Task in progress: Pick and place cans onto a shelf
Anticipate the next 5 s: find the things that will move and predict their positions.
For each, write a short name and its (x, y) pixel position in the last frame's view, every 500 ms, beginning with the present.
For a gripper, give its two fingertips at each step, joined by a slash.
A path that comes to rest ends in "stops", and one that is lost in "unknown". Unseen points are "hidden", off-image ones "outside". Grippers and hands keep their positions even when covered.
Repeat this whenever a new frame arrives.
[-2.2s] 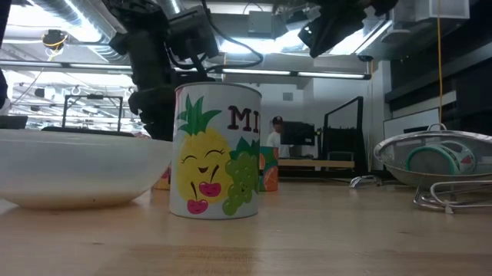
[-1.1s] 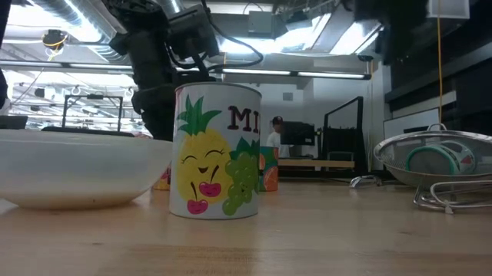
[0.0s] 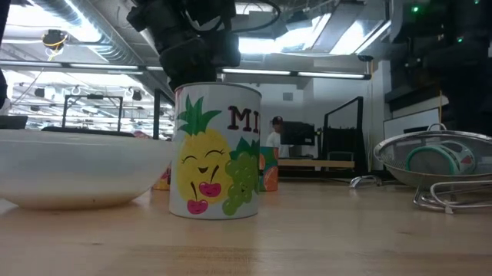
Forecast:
green-rimmed vegetable can: (440, 162) (440, 162) (430, 156) (423, 151) (423, 152) (426, 153) (429, 153) (429, 153) (429, 153) (427, 153) (422, 152)
metal mesh strainer: (441, 166) (441, 166) (431, 163) (420, 162) (415, 163) stops
robot's left gripper: (220, 133)/(219, 131) (220, 133)/(219, 131) (220, 133)/(219, 131) (220, 133)/(220, 131) (227, 129)/(227, 127) (287, 69)/(288, 62) (317, 34)/(318, 25) (413, 36)/(420, 28) (435, 100)/(443, 95) (435, 119)/(443, 117) (416, 141)/(424, 141)
robot's right gripper: (461, 129)/(464, 130) (450, 138)/(453, 140) (448, 138)/(450, 140) (453, 157)/(455, 159) (428, 137)/(429, 141) (415, 141)/(416, 143) (414, 153)/(416, 154) (414, 153)/(415, 154) (414, 153)/(415, 154) (414, 156)/(416, 157) (418, 161)/(419, 162)

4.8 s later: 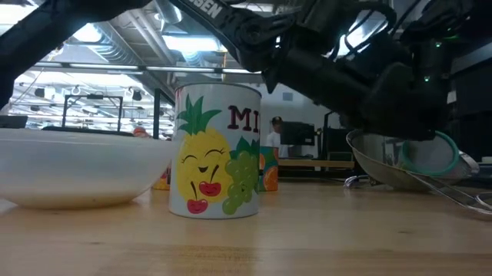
green-rimmed vegetable can: (427, 153) (415, 151) (403, 149) (407, 152) (427, 153) (427, 153) (427, 153) (427, 153) (427, 153) (425, 153) (422, 155)
robot's left gripper: (427, 138)/(435, 137) (413, 146)/(420, 146) (405, 145)/(413, 147) (396, 147)/(404, 148) stops
robot's right gripper: (418, 162)/(419, 162) (418, 156)/(419, 158) (397, 120)/(398, 125) (396, 116)/(397, 121) (396, 114)/(397, 119) (412, 94)/(412, 102) (415, 94)/(415, 109) (447, 113)/(448, 124) (447, 117)/(447, 126) (454, 132)/(453, 139) (440, 144)/(441, 148)

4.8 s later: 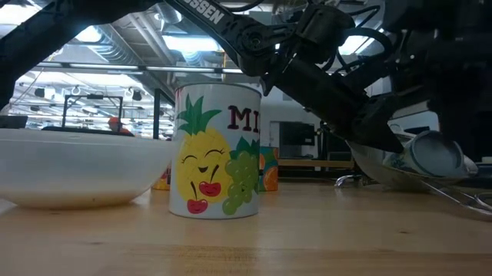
green-rimmed vegetable can: (424, 155) (418, 156) (414, 158) (414, 158) (414, 158) (414, 158) (404, 155) (399, 153) (402, 153) stops
metal mesh strainer: (411, 165) (406, 165) (402, 165) (401, 165) (401, 165) (401, 165) (397, 163) stops
robot's left gripper: (395, 148)/(403, 150) (395, 148)/(403, 149) (393, 148)/(400, 150) (393, 147)/(401, 149) (394, 146)/(402, 148) (396, 146)/(404, 147) (392, 133)/(400, 134) (387, 123)/(395, 124) (353, 101)/(358, 102) (348, 96)/(353, 98) (348, 97)/(353, 98)
robot's right gripper: (447, 142)/(446, 146) (437, 146)/(438, 148) (439, 147)/(439, 148) (439, 147)/(439, 148) (439, 147)/(440, 148) (441, 147)/(442, 148) (435, 147)/(436, 147) (431, 146)/(431, 146) (409, 126)/(409, 126) (413, 126)/(414, 127) (415, 122)/(417, 129)

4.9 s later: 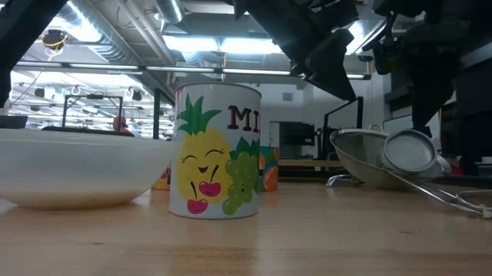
green-rimmed vegetable can: (404, 153) (402, 152) (399, 152) (394, 152) (384, 152) (383, 118) (349, 55) (311, 60) (303, 79) (302, 95) (301, 112)
robot's left gripper: (348, 97)/(353, 98) (348, 97)/(353, 98) (348, 97)/(353, 98) (348, 97)/(353, 98) (348, 97)/(353, 98) (331, 63)/(334, 63) (250, 4)/(250, 1) (193, 33)/(192, 28) (187, 49)/(186, 45) stops
robot's right gripper: (415, 123)/(417, 129) (416, 135)/(419, 140) (415, 151)/(417, 151) (415, 151)/(417, 151) (415, 151)/(416, 151) (417, 126)/(417, 126) (376, 57)/(376, 58) (331, 55)/(331, 56) (299, 95)/(299, 96) (303, 96)/(303, 97) (325, 106)/(326, 107)

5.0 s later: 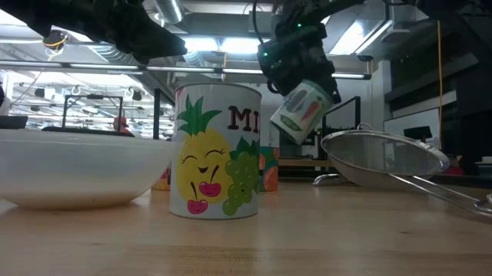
green-rimmed vegetable can: (301, 112) (331, 126) (362, 141) (370, 148) (367, 149) (361, 151) (362, 156) stops
robot's right gripper: (325, 106)/(326, 107) (365, 112)/(366, 112) (401, 126)/(401, 127) (391, 132)/(391, 133) (387, 133)/(387, 135) (386, 133)/(386, 136) (383, 132)/(384, 138) (365, 114)/(366, 121) (346, 98)/(346, 105) (342, 107)/(341, 112) (339, 110)/(340, 114)

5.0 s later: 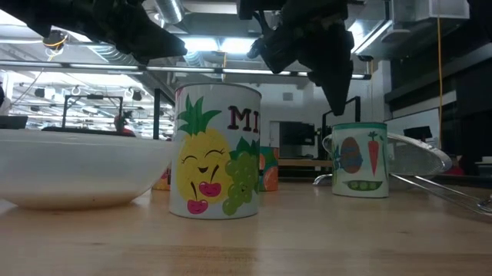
green-rimmed vegetable can: (360, 159) (360, 159) (360, 159) (361, 159) (363, 159) (364, 159) (349, 140) (329, 115) (284, 89) (275, 107) (275, 116)
robot's right gripper: (339, 110)/(340, 114) (339, 110)/(342, 114) (339, 112)/(344, 114) (333, 115)/(338, 117) (345, 135)/(350, 135) (347, 136)/(350, 137) (349, 136)/(349, 136) (333, 86)/(333, 86) (293, 68)/(292, 68) (285, 92)/(285, 92) (286, 113)/(286, 113)

